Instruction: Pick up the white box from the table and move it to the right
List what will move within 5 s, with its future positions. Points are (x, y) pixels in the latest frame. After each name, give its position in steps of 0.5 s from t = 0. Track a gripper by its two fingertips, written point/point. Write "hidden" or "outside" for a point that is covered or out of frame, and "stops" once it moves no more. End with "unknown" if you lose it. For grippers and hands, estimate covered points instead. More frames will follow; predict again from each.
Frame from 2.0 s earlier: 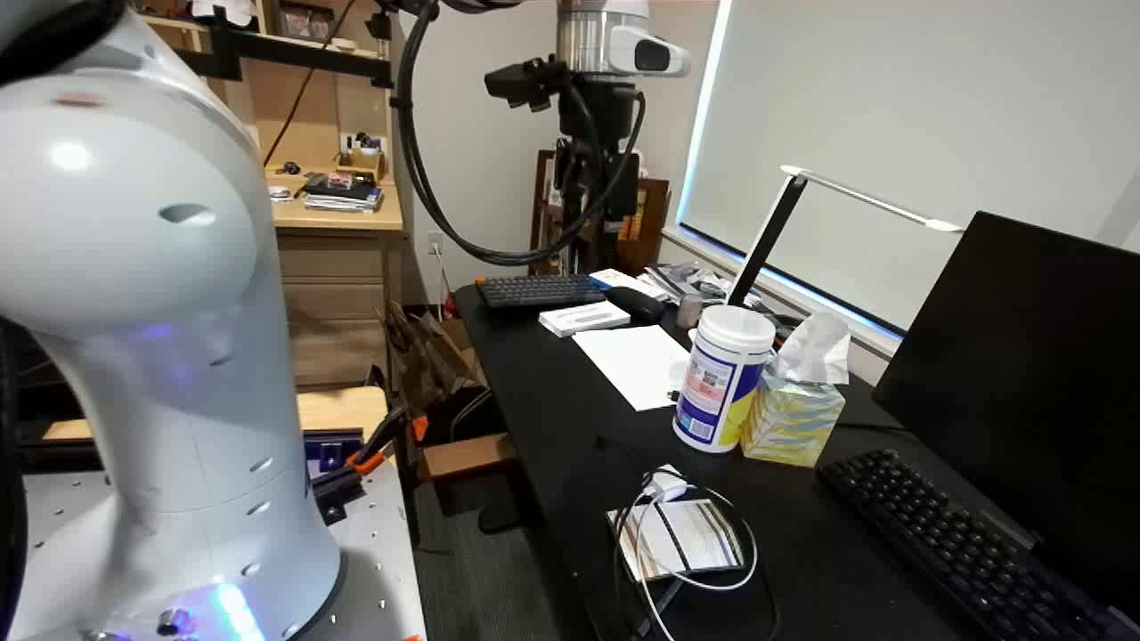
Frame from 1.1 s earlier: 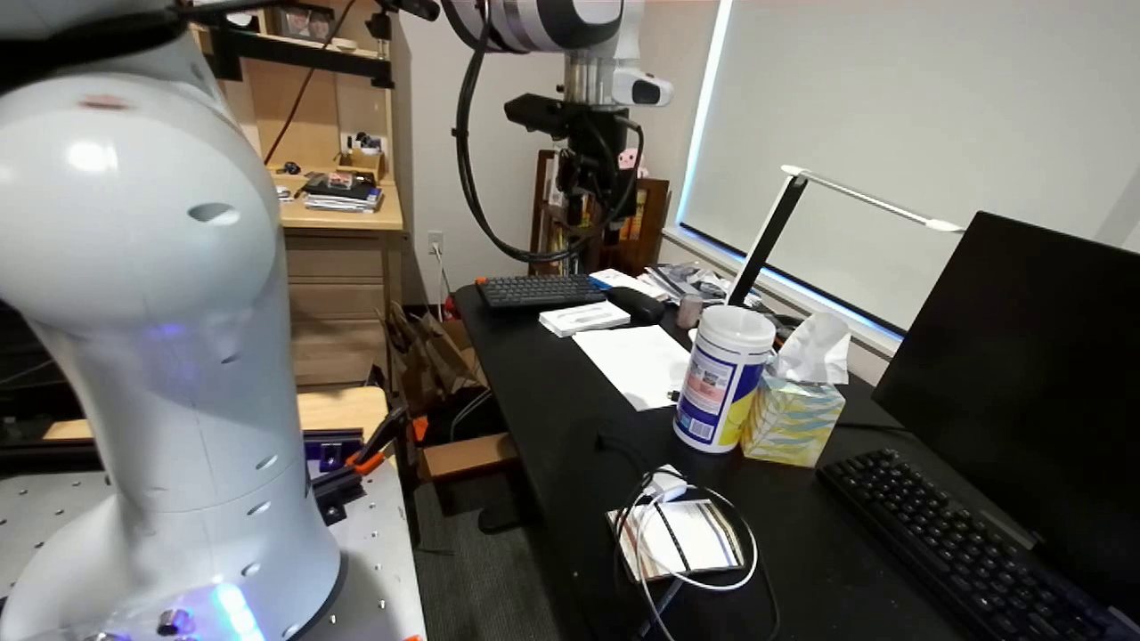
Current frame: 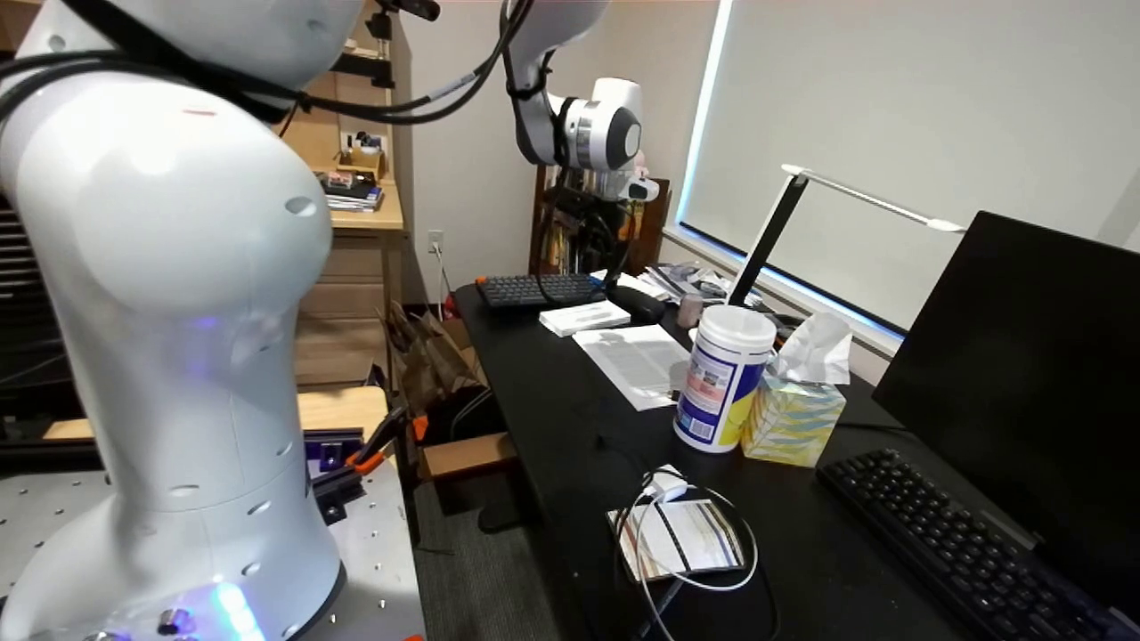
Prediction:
gripper: (609, 290)/(588, 275) (611, 293)/(589, 277) (612, 310)/(590, 294) (612, 320)/(589, 305) (610, 326)/(587, 313) (613, 332)/(591, 320) (608, 329)/(593, 320) (613, 330)/(589, 316) (610, 332)/(592, 322) (602, 330)/(596, 327) (600, 323)/(595, 320)

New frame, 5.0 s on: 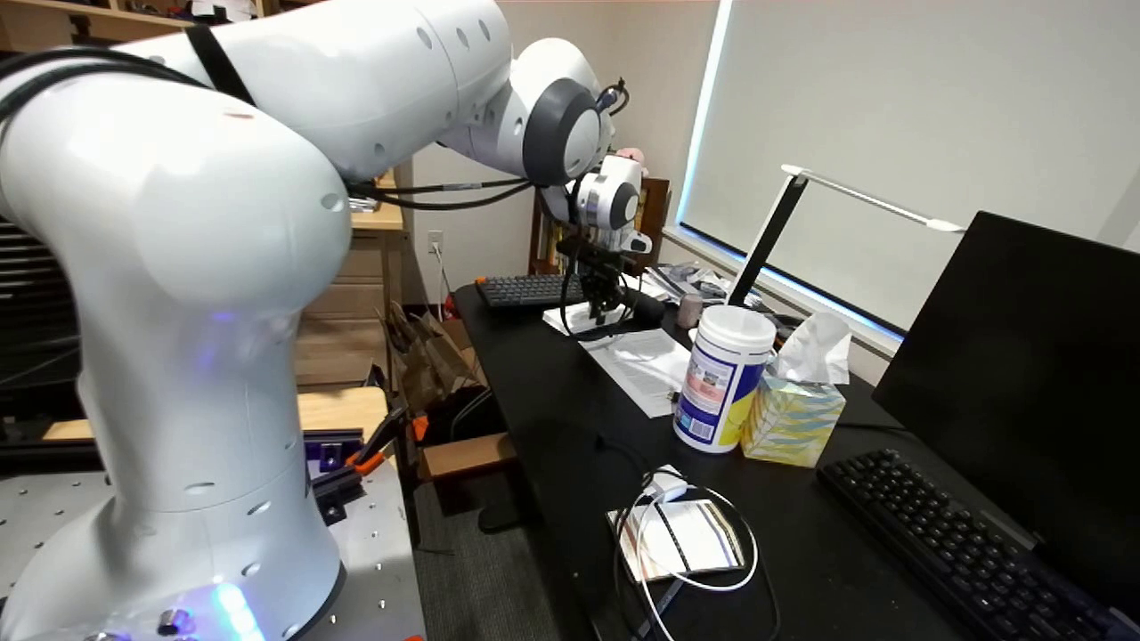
long white box: (588, 317) (589, 284) (596, 260) (587, 235) (580, 232) (564, 247) (557, 288) (556, 311) (565, 322) (588, 356) (641, 377)
gripper: (600, 323)/(595, 320) (602, 289)/(597, 286) (610, 264)/(604, 262) (600, 239)/(594, 237) (593, 236)/(587, 234) (577, 249)/(571, 247) (566, 290)/(560, 287) (563, 320)/(558, 316) (562, 317)/(559, 313) (573, 369)/(574, 362) (624, 393)/(629, 386)

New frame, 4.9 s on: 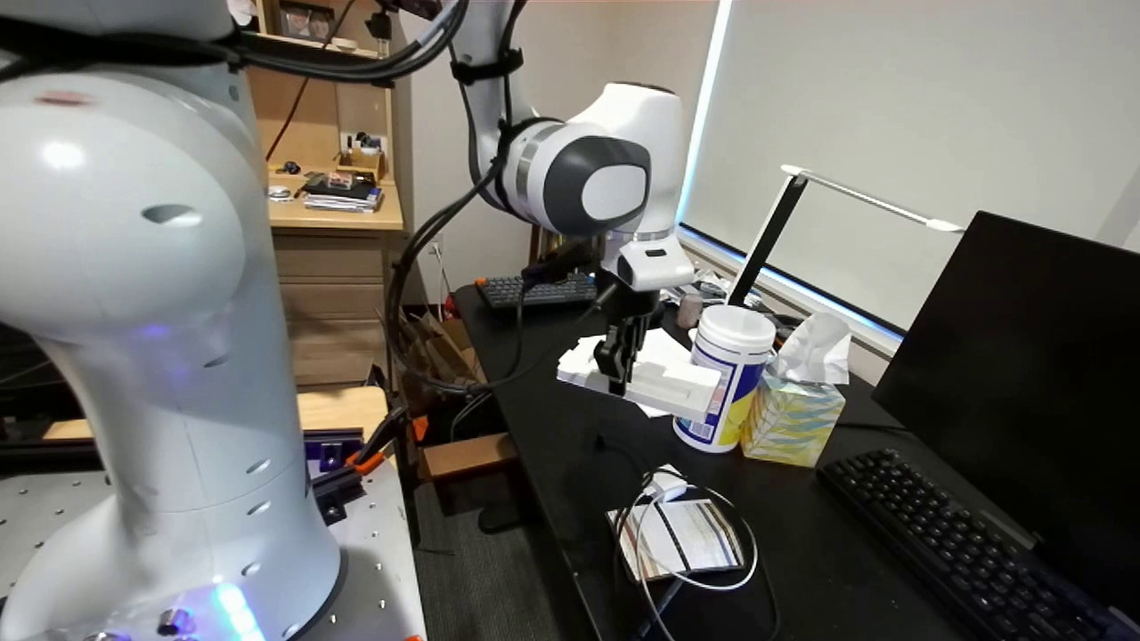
long white box: (638, 377) (659, 372) (736, 406) (839, 464) (880, 462) (886, 502) (887, 549) (871, 571) stops
gripper: (617, 391)/(621, 384) (635, 386)/(641, 379) (693, 402)/(703, 396) (779, 462)/(793, 456) (827, 455)/(840, 448) (831, 517)/(845, 513) (838, 546)/(851, 542) (821, 565)/(833, 561) (815, 567)/(835, 560) (806, 541)/(854, 523) (790, 467)/(849, 442)

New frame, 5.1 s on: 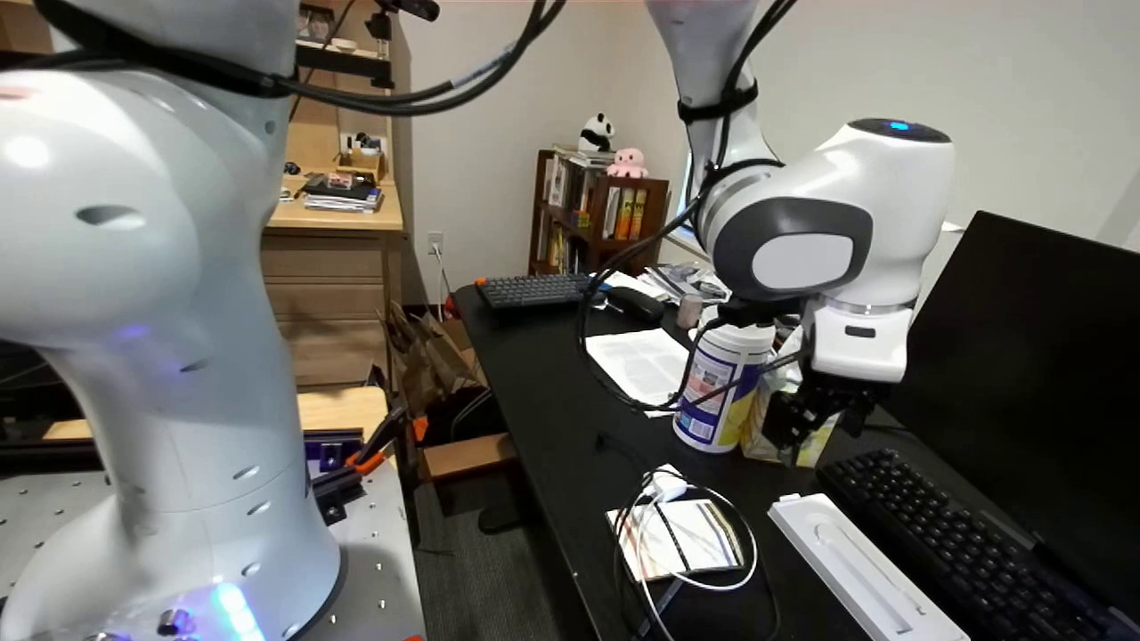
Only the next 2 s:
gripper: (787, 461)/(846, 434) (740, 420)/(790, 387) (654, 361)/(682, 328) (645, 359)/(660, 325) (635, 350)/(625, 317)

